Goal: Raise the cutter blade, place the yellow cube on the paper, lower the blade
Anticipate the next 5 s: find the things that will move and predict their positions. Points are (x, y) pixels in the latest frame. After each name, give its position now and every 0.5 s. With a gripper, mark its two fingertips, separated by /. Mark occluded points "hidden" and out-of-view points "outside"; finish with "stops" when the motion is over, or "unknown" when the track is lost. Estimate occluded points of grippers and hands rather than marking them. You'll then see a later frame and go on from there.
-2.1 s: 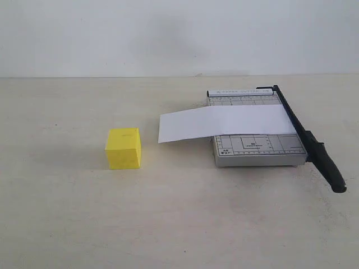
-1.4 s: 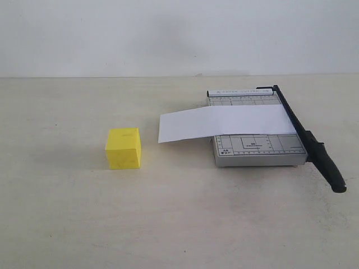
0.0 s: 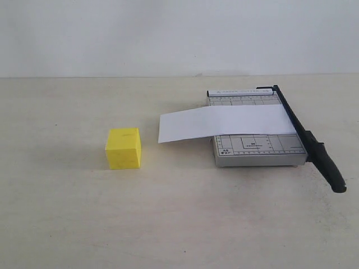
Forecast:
black cutter blade arm: (311, 143) (311, 143) (311, 143) (311, 143) (311, 143) (311, 143) (311, 143) (311, 143) (311, 143) (314, 133) (318, 116)
robot's right gripper: outside outside outside outside outside outside (351, 124)/outside (333, 158)/outside (336, 164)/outside (345, 164)/(357, 165) (355, 141)/outside

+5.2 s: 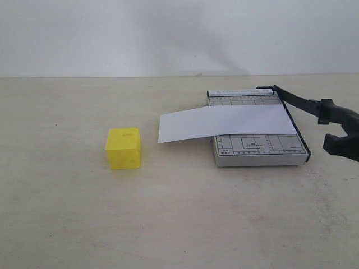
white paper strip: (227, 122) (227, 122) (227, 122) (227, 122) (227, 122) (227, 122) (227, 122) (227, 122) (227, 122) (228, 122) (241, 122)
robot's left gripper: outside outside outside outside outside outside (195, 93)/(197, 94) (270, 110)/(272, 111) (245, 100)/(246, 101) (237, 124)/(239, 125) (249, 131)/(251, 132)

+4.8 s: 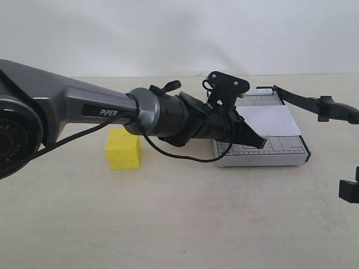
yellow cube: (123, 148) (123, 148) (123, 148) (123, 148) (123, 148) (123, 148) (123, 148) (123, 148) (125, 148) (132, 147) (148, 145)
white paper strip: (231, 122) (252, 122) stops
robot's left gripper: (241, 130)/(243, 130) (263, 129)/(265, 130) (265, 125)/(267, 126) (262, 88)/(264, 88) (152, 113)/(154, 113) (93, 134)/(96, 134) (97, 140)/(117, 134) (107, 138)/(157, 138) (107, 130)/(154, 130) (127, 145)/(158, 146) (139, 137)/(167, 141)

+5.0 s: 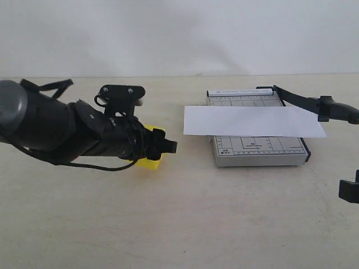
yellow cube: (146, 146) (179, 128) (234, 99) (254, 106) (252, 115) stops
robot's left gripper: (138, 141)/(166, 145) (164, 127)/(191, 139) (224, 81)/(248, 91) (249, 100)/(271, 114) (247, 108)/(268, 123) (252, 67)/(287, 82) (256, 47)/(259, 47) (196, 27)/(198, 27) (32, 21)/(35, 21) outside outside

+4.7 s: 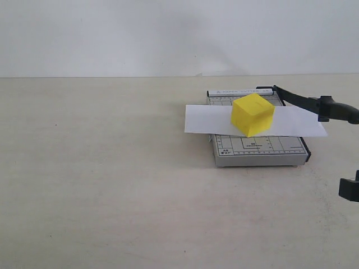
black cutter blade arm: (320, 106) (320, 106) (320, 106) (320, 106) (320, 107) (320, 108) (318, 116) (312, 138) (316, 122) (320, 101) (320, 101)
white paper strip: (254, 120) (254, 120) (254, 120) (254, 120) (254, 120) (254, 120) (251, 120) (243, 120) stops
robot's right gripper: outside outside outside outside (356, 67)/outside (354, 90)/outside (358, 92)/outside (342, 140)/(355, 141) (342, 142)/(354, 143) outside outside

